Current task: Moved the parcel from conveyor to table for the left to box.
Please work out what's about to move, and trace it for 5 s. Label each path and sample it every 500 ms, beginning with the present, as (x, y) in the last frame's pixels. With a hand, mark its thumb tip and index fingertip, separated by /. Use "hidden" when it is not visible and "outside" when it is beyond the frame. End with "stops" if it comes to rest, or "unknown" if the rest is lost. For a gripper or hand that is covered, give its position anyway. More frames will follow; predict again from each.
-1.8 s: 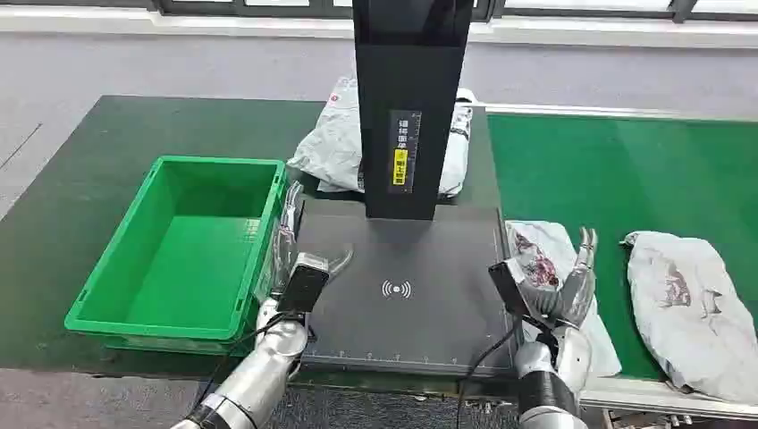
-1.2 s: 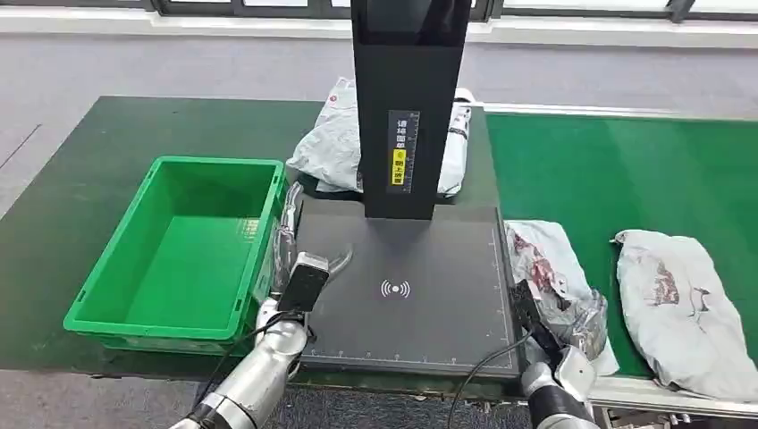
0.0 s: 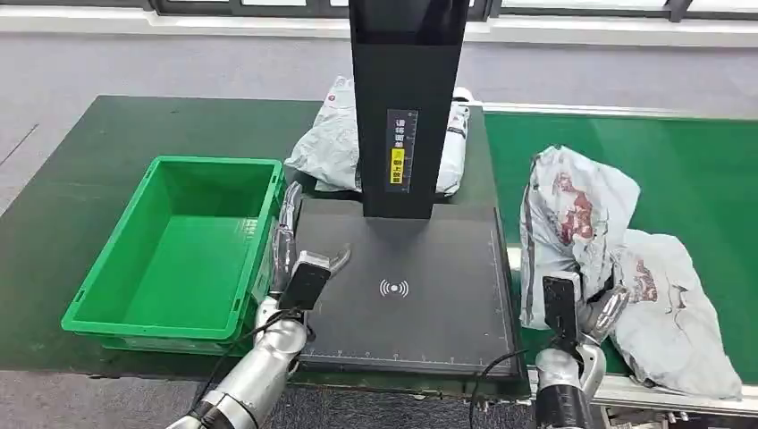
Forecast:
grey mailer parcel with red print: (574, 231) (510, 225) (446, 219) (412, 223) (399, 235) (437, 237) (433, 254) (387, 257) (372, 255) stops
grey mailer parcel with faded red print: (666, 312) (656, 310) (646, 309) (637, 308) (629, 308) (620, 307) (613, 306) (603, 305) (595, 304) (587, 304) (580, 303)
left robot hand: (348, 244)/(297, 182) (342, 231)/(285, 170) (336, 218)/(274, 158) (342, 217)/(282, 155) (348, 224)/(290, 158) (380, 261)/(343, 187) (410, 302)/(391, 223) (415, 294)/(410, 237) (391, 279)/(378, 229) (361, 266)/(335, 216) (342, 261)/(307, 210)
right robot hand: (571, 268)/(602, 282) (499, 267)/(527, 267) (428, 267)/(452, 252) (386, 269)/(406, 254) (383, 260)/(407, 250) (429, 268)/(448, 235) (425, 283)/(444, 246) (397, 289)/(406, 259) (400, 295)/(412, 255) (411, 302)/(431, 248) (421, 305)/(447, 241)

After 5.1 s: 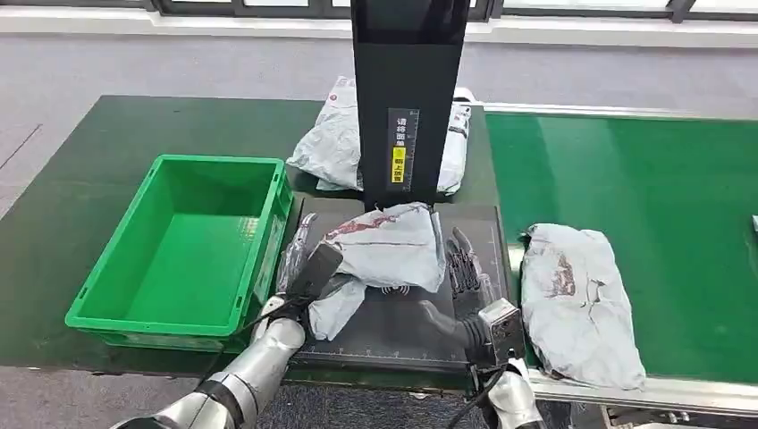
grey mailer parcel with red print: (373, 261) (385, 270) (403, 290) (316, 172) (244, 117) (208, 174) (200, 236) (199, 256) stops
grey mailer parcel with faded red print: (578, 303) (572, 303) (565, 302) (562, 301) (561, 298) stops
white mailer parcel with black letters and red truck: (756, 225) (756, 239) (754, 254) (754, 260) (754, 267) (754, 274) (754, 278) (753, 281) (752, 281) stops
left robot hand: (347, 268)/(314, 214) (365, 280)/(343, 231) (381, 289)/(377, 254) (299, 197)/(284, 154) (237, 158)/(209, 108) (223, 198)/(189, 155) (213, 232)/(167, 186) (166, 218)/(79, 172) (227, 197)/(168, 142) (284, 200)/(238, 139) (364, 222)/(327, 155)
right robot hand: (422, 302)/(448, 241) (423, 300)/(443, 228) (428, 299)/(455, 239) (428, 299)/(456, 239) (432, 299)/(461, 241) (454, 308)/(487, 251) (464, 315)/(496, 259) (461, 313)/(493, 256) (473, 281)/(518, 238) (512, 273)/(584, 229) (544, 292)/(600, 274)

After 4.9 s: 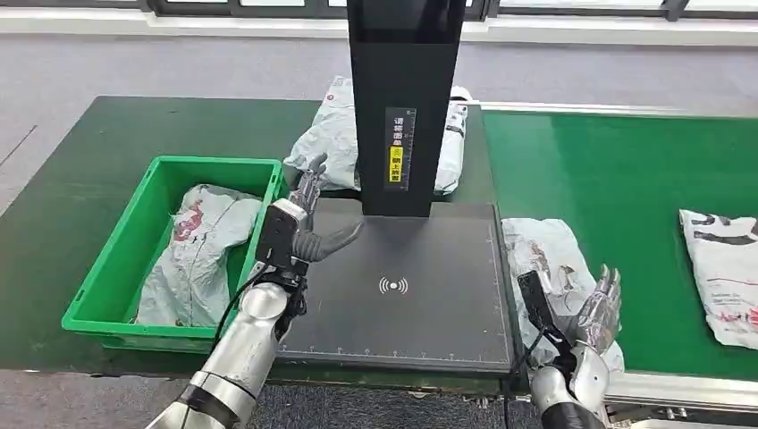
grey mailer parcel with faded red print: (559, 296) (551, 293) (542, 284) (552, 207) (529, 192) (394, 275) (376, 290) (361, 302) (363, 300) (364, 298) (350, 291)
white mailer parcel with black letters and red truck: (747, 282) (744, 282) (739, 283) (738, 283) (732, 283) (725, 283) (718, 283) (712, 283) (705, 283) (699, 283) (693, 283)
left robot hand: (361, 222)/(324, 154) (373, 224)/(339, 158) (355, 230)/(315, 164) (341, 230)/(296, 168) (338, 223)/(289, 162) (340, 211)/(295, 152) (339, 220)/(291, 158) (339, 229)/(291, 167) (344, 237)/(308, 186) (349, 245)/(324, 205) (338, 249)/(320, 217)
right robot hand: (545, 288)/(605, 268) (540, 306)/(577, 301) (531, 301)/(557, 296) (564, 248)/(592, 243) (545, 238)/(577, 232) (394, 290)/(410, 275) (399, 292)/(432, 253) (408, 293)/(455, 235) (433, 288)/(482, 237) (459, 283)/(509, 239) (480, 280)/(531, 241)

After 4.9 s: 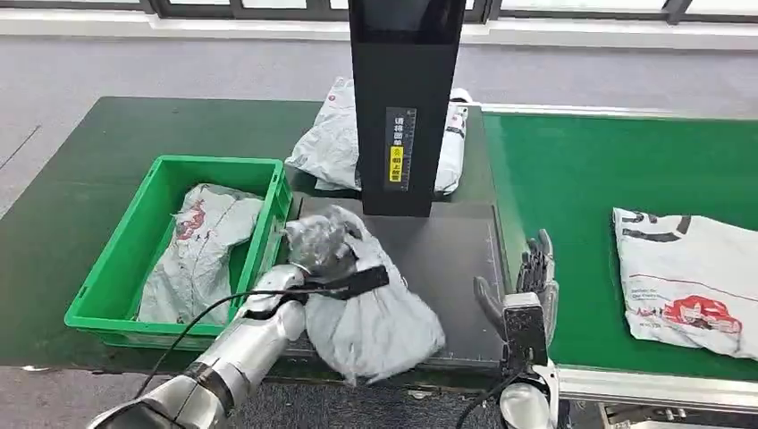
grey mailer parcel with faded red print: (365, 296) (289, 270) (213, 243) (152, 222) stops
white mailer parcel with black letters and red truck: (694, 283) (688, 283) (681, 283) (675, 283) (669, 283) (663, 283) (659, 284) (653, 284) (646, 284) (640, 284) (633, 284)
left robot hand: (353, 251)/(338, 220) (280, 240)/(252, 204) (207, 228)/(166, 188) (147, 215)/(92, 173) (140, 194)/(67, 158) (152, 178)/(68, 144) (242, 182)/(176, 129) (341, 232)/(299, 171) (371, 248)/(335, 184) (383, 256)/(350, 191) (392, 258)/(362, 193)
right robot hand: (480, 280)/(531, 241) (481, 282)/(531, 244) (482, 284)/(531, 246) (483, 287)/(532, 250) (482, 291)/(531, 255) (479, 292)/(528, 255) (465, 276)/(518, 236) (444, 265)/(498, 224) (478, 269)/(535, 233) (526, 277)/(586, 246) (562, 293)/(610, 274)

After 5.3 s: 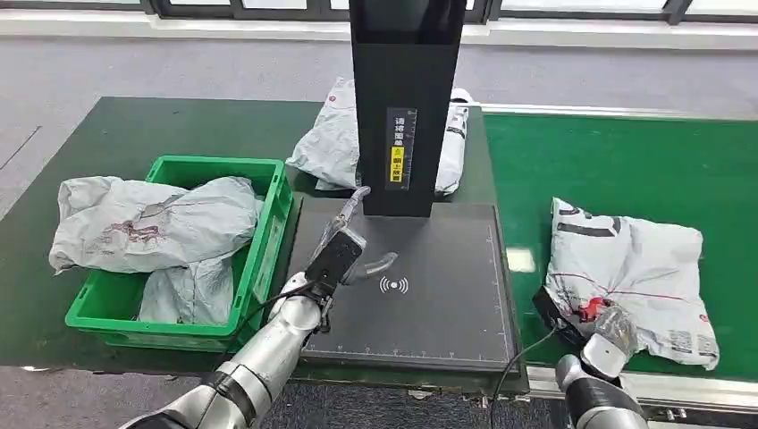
white mailer parcel with black letters and red truck: (629, 283) (612, 277) (550, 255) (480, 269) (410, 284) (406, 286) (403, 294) (404, 295) (405, 314) (352, 242) (235, 169)
left robot hand: (396, 255)/(367, 188) (378, 255)/(347, 191) (359, 250)/(322, 184) (348, 237)/(302, 169) (336, 223)/(282, 155) (337, 231)/(286, 164) (356, 244)/(315, 174) (381, 284)/(387, 231) (385, 302)/(399, 274) (340, 234)/(332, 193) (240, 172)/(216, 111)
right robot hand: (573, 309)/(600, 303) (557, 292)/(580, 286) (548, 257)/(572, 241) (461, 287)/(478, 268) (373, 316)/(385, 296) (374, 312)/(407, 245) (434, 287)/(493, 222) (464, 275)/(522, 219) (465, 277)/(522, 222) (473, 277)/(532, 223) (485, 279)/(546, 229)

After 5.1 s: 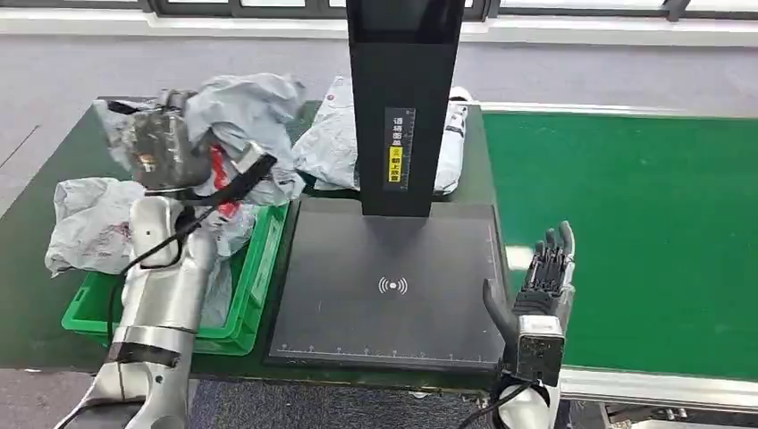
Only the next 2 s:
white mailer parcel with black letters and red truck: (204, 154) (118, 204) (144, 207) stops
left robot hand: (213, 160)/(186, 95) (140, 204)/(83, 146) (172, 199)/(133, 153) (163, 180)/(97, 136) (155, 161)/(62, 118)
right robot hand: (488, 280)/(550, 231) (493, 283)/(552, 233) (488, 284)/(544, 233) (473, 277)/(526, 225) (457, 269)/(509, 216)

